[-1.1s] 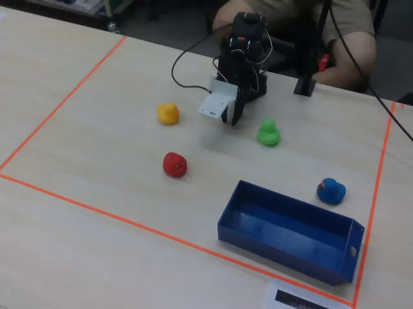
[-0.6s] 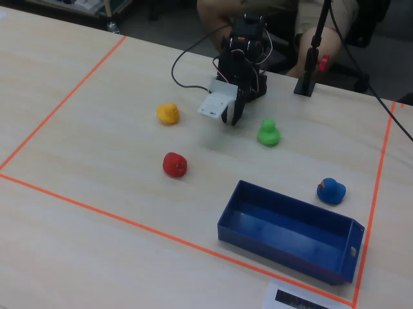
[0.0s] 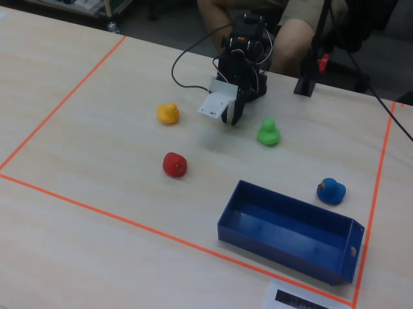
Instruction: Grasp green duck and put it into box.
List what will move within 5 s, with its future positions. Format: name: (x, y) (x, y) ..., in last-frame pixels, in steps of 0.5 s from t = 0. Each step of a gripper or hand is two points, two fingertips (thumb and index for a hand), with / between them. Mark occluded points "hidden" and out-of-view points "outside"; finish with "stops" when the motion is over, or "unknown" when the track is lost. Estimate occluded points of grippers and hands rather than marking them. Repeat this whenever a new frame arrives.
green rubber duck: (268, 133) (268, 133) (268, 133) (268, 133) (268, 133) (254, 123) (267, 141) (265, 209) (254, 214) stops
seated person's hand: outside outside outside outside outside outside outside (301, 6)/(303, 15) (283, 32)/(281, 44) (287, 57)/(281, 65) outside
gripper: (227, 124)/(230, 125) (225, 124)/(228, 125) (222, 112)/(228, 114) (260, 100)/(290, 106) (253, 122)/(280, 130) (252, 120)/(256, 122) (267, 142)/(272, 143) (264, 206)/(269, 207) (240, 188)/(263, 196) (220, 67)/(220, 67) (224, 126)/(224, 126)

